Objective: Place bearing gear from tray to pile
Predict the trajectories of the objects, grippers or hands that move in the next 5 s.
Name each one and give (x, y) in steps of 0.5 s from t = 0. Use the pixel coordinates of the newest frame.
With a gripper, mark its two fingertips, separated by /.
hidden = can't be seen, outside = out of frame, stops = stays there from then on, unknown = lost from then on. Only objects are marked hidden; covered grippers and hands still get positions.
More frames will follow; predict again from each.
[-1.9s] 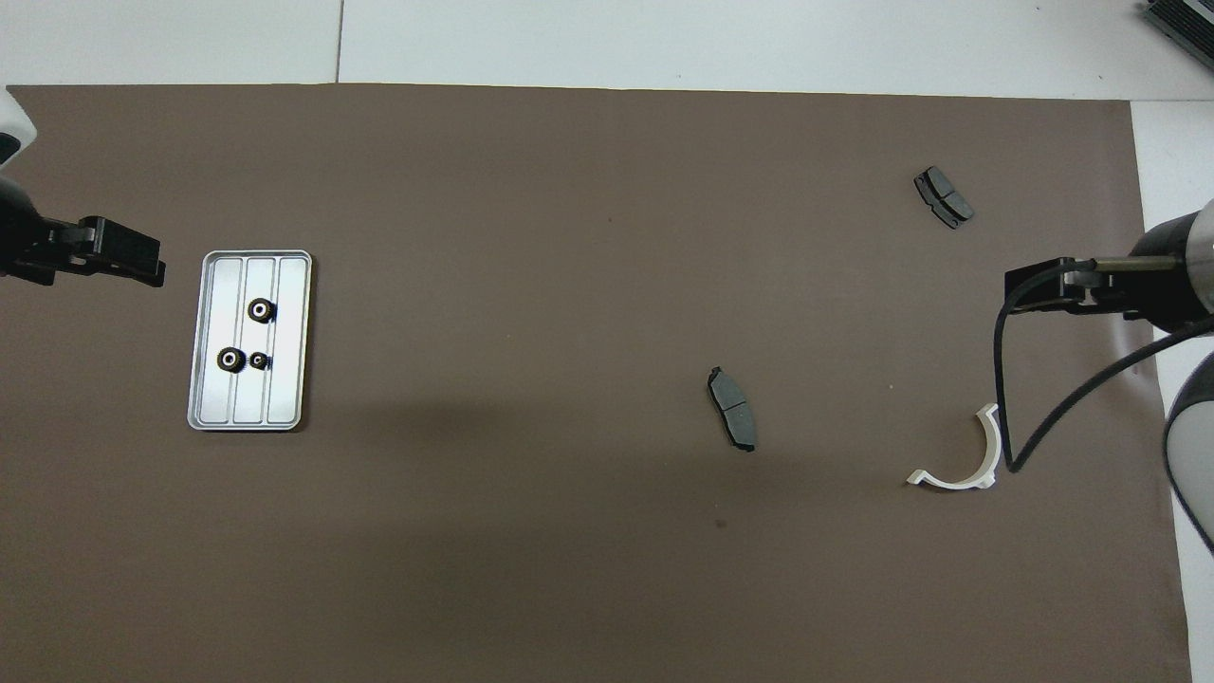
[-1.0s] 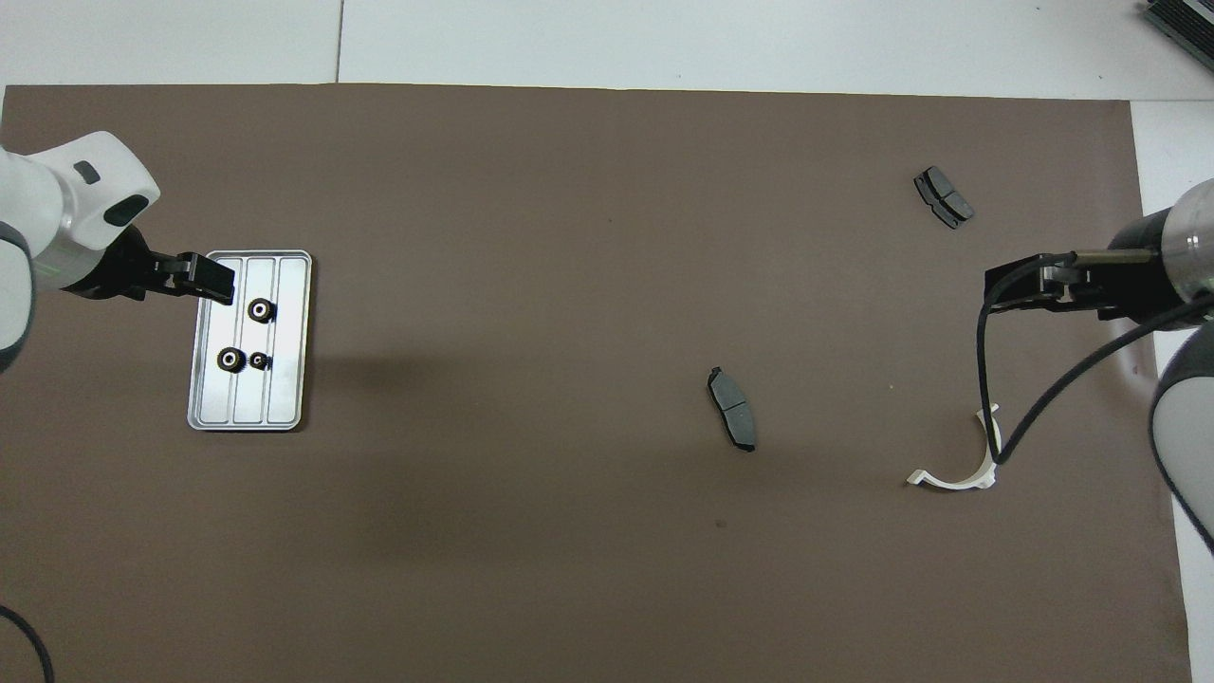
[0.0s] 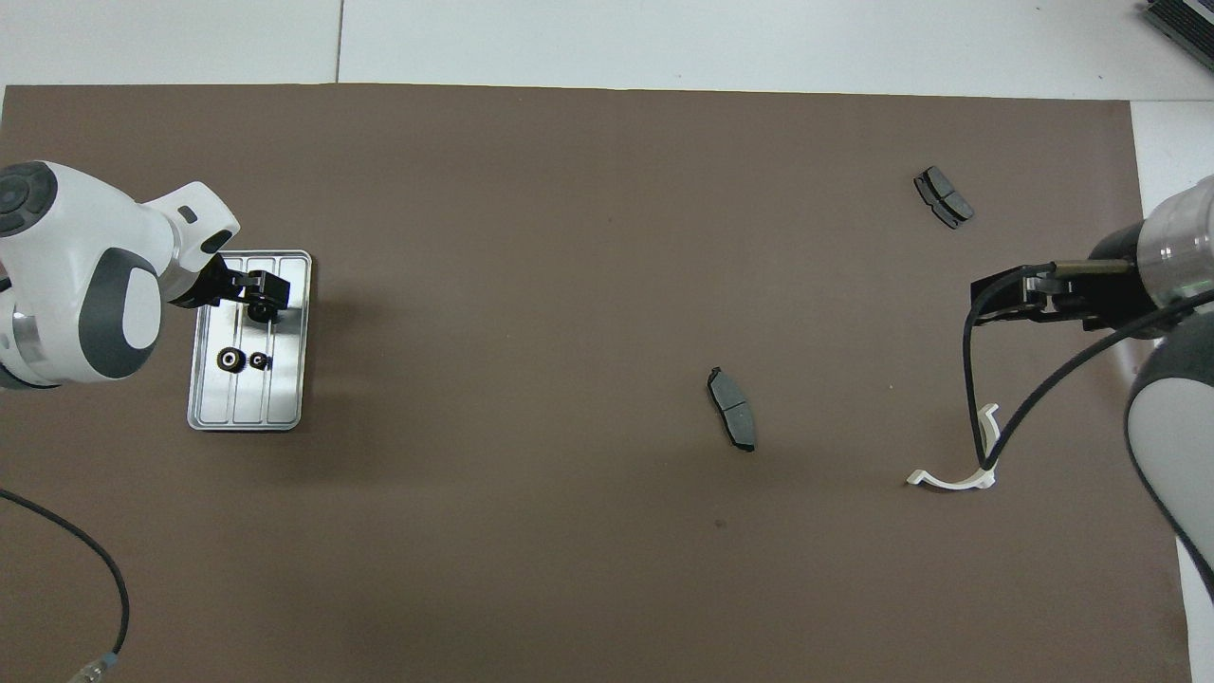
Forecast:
black bearing gear: (262, 309) (262, 309) (262, 309) (265, 296) (343, 279) hidden hidden (567, 351) (567, 351) (567, 351) hidden
robot's left gripper: (279, 297)/(216, 296) (275, 309)/(238, 308) (273, 312)/(247, 311) (271, 301)/(247, 300) (346, 277)/(320, 278) (510, 323)/(484, 326) (571, 347)/(546, 348) (586, 329)/(526, 334) (426, 265)/(359, 274) (296, 292)/(232, 293) (281, 344)/(225, 346)
robot's right gripper: (1085, 317)/(980, 313) (1078, 318)/(973, 314) (1078, 318)/(973, 315) (1078, 318)/(973, 315) (1078, 318)/(973, 315) (1082, 318)/(978, 314) (1087, 318)/(982, 313) (1088, 304)/(984, 298) (1009, 304)/(913, 302) (795, 316)/(716, 309) (677, 339)/(607, 325)

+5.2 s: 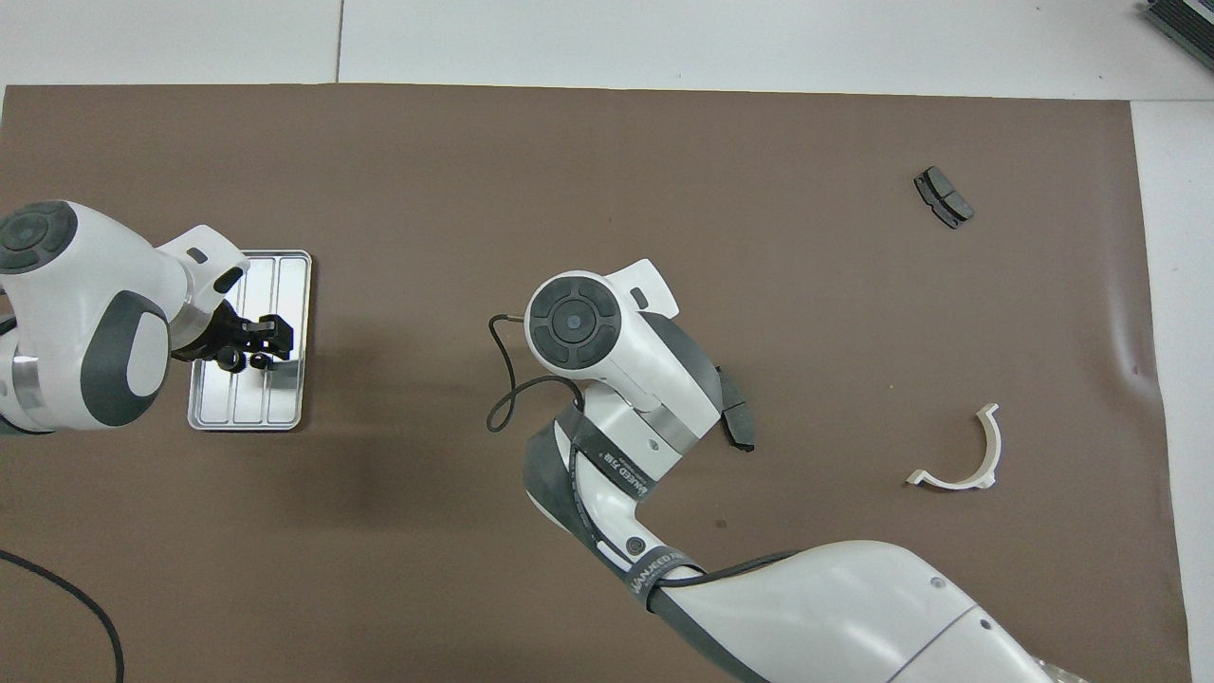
small black bearing gear: (260, 359) (260, 359) (260, 359) (259, 356) (277, 332) (309, 300) hidden hidden (548, 353) stops
robot's left gripper: (281, 348)/(229, 354) (284, 342)/(238, 355) (277, 355)/(248, 364) (270, 357)/(252, 363) (266, 329)/(249, 335) (372, 305)/(355, 311) (515, 335)/(498, 341) (561, 349)/(524, 358) (488, 303)/(441, 316) (299, 282)/(249, 289) (243, 326)/(195, 331)
robot's right gripper: (635, 345)/(569, 329) (619, 334)/(556, 317) (604, 350)/(544, 336) (597, 353)/(551, 342) (587, 351)/(564, 346) (631, 308)/(607, 303) (713, 268)/(689, 266) (816, 252)/(792, 251) (879, 244)/(855, 243) (881, 229)/(834, 226) (765, 249)/(700, 241)

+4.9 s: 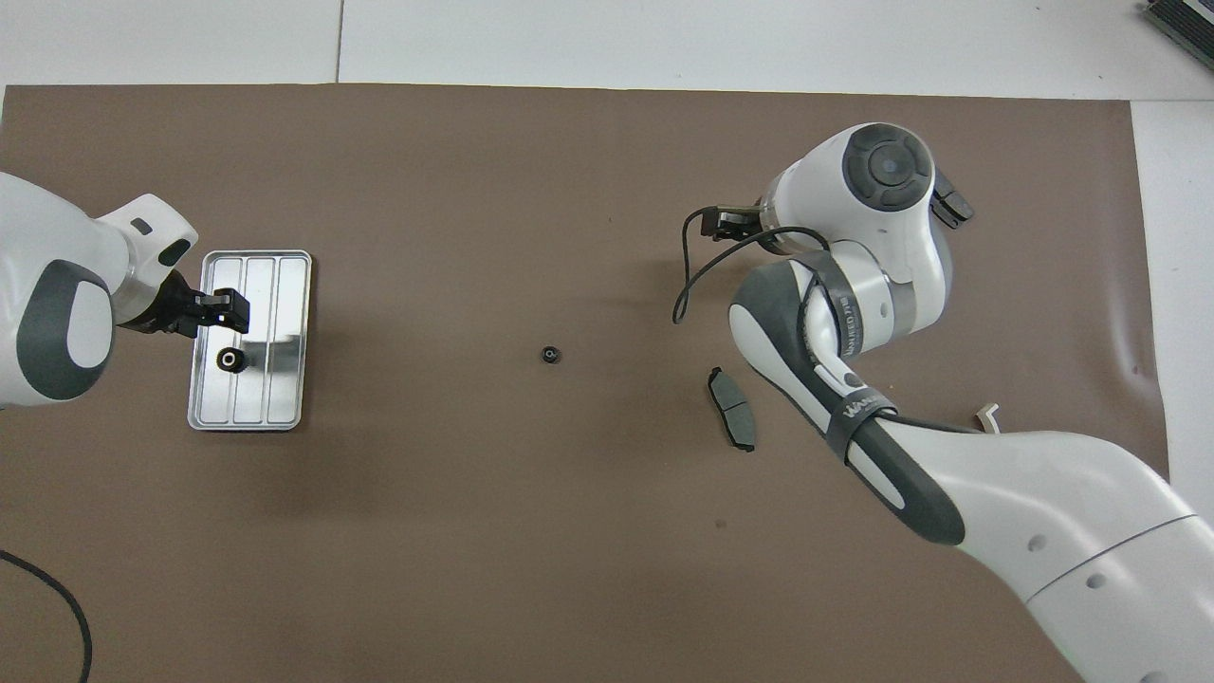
black bearing gear: (230, 359) (230, 359) (230, 359) (239, 338) (258, 303) (296, 302) (329, 303) (482, 323) hidden (531, 353) (531, 353)
robot's left gripper: (240, 321)/(192, 326) (249, 350)/(205, 355) (248, 356)/(215, 360) (244, 346)/(219, 348) (271, 305)/(245, 308) (305, 305)/(279, 310) (335, 306)/(309, 312) (485, 327)/(460, 333) (547, 348)/(519, 351) (551, 300)/(481, 313) (346, 226)/(260, 241)
robot's right gripper: (784, 243)/(719, 235) (661, 302)/(594, 292) (601, 354)/(538, 346) (578, 357)/(534, 352) (571, 354)/(535, 349) (567, 353)/(540, 349) (580, 329)/(564, 325) (722, 303)/(705, 301) (863, 326)/(847, 326) (922, 324)/(906, 323) (939, 309)/(901, 306)

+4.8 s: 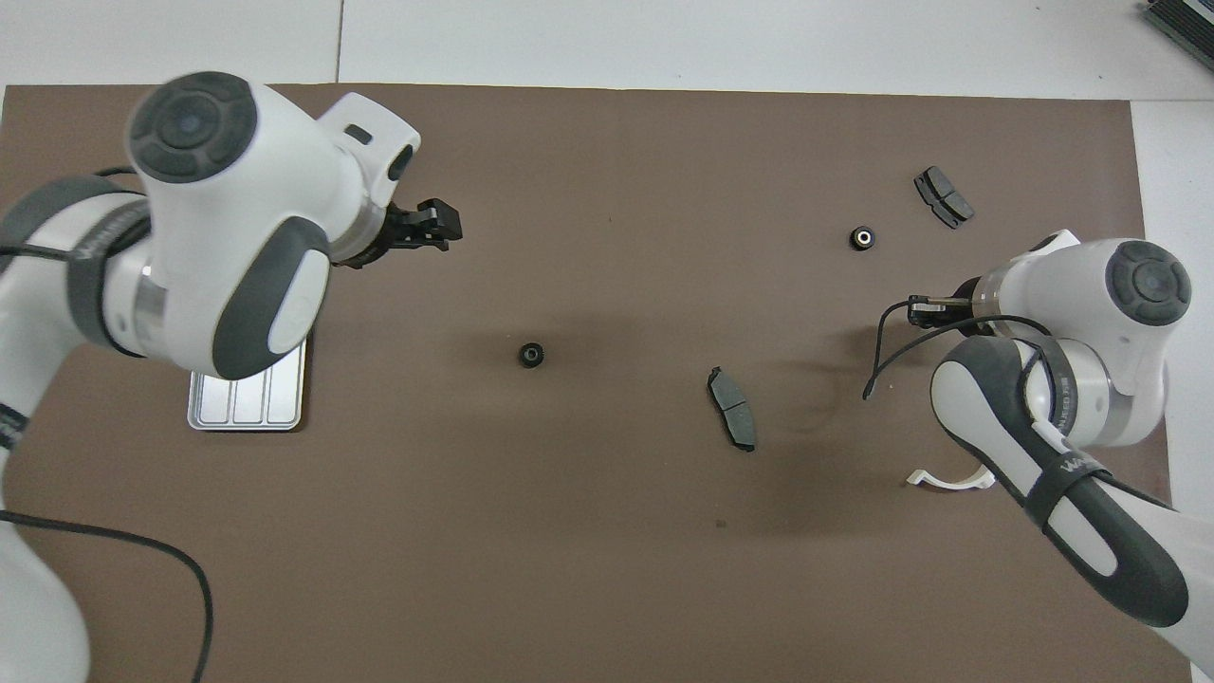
robot's left gripper: (444, 240)/(365, 258) (242, 244)/(149, 254) (209, 265)/(111, 275) (222, 273)/(125, 281) (219, 286)/(121, 294) (208, 282)/(110, 292) (188, 255)/(89, 266) (193, 252)/(90, 262) (187, 257)/(85, 256) stops
robot's right gripper: (937, 319)/(917, 317) (878, 299)/(814, 288) (701, 327)/(639, 302) (601, 346)/(543, 315) (575, 364)/(518, 333) (562, 364)/(520, 341) (547, 369)/(516, 353) (547, 364)/(520, 351) (556, 345)/(534, 334) (666, 337)/(642, 328) (790, 370)/(765, 365)

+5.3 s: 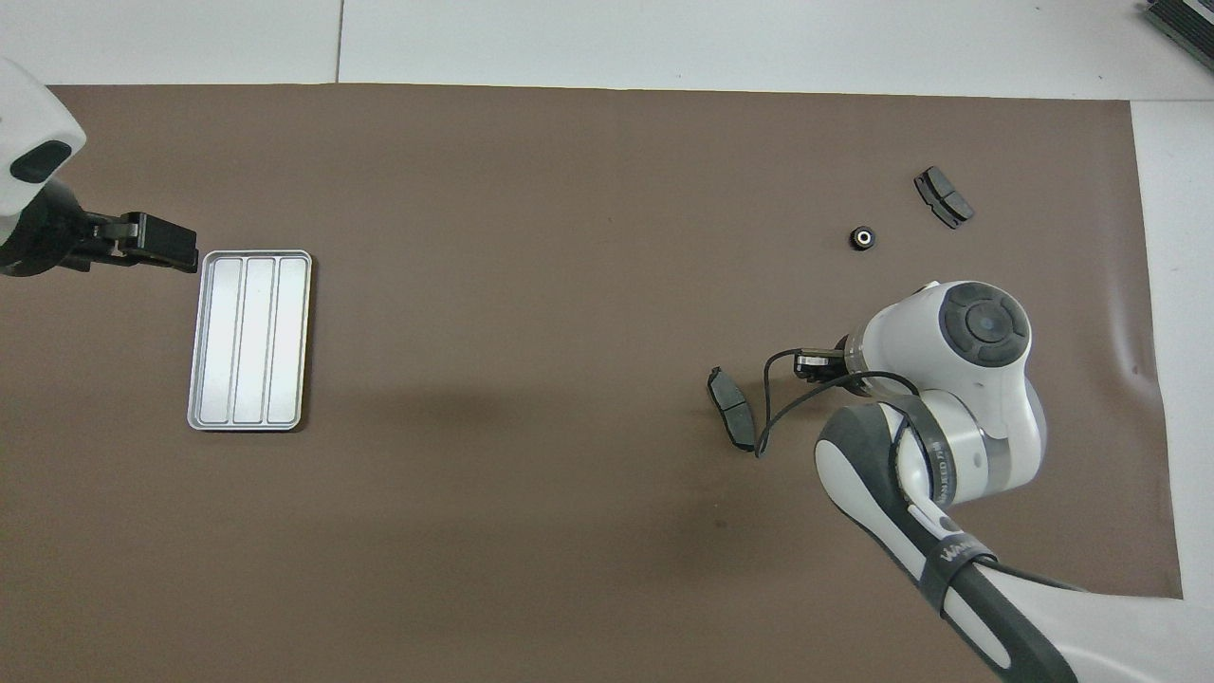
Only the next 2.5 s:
robot's right gripper: (839, 378)/(815, 375) (871, 369)/(826, 366) (921, 296)/(844, 292) (1032, 260)/(936, 257) (1108, 314)/(1000, 308) (1099, 318)/(992, 313)

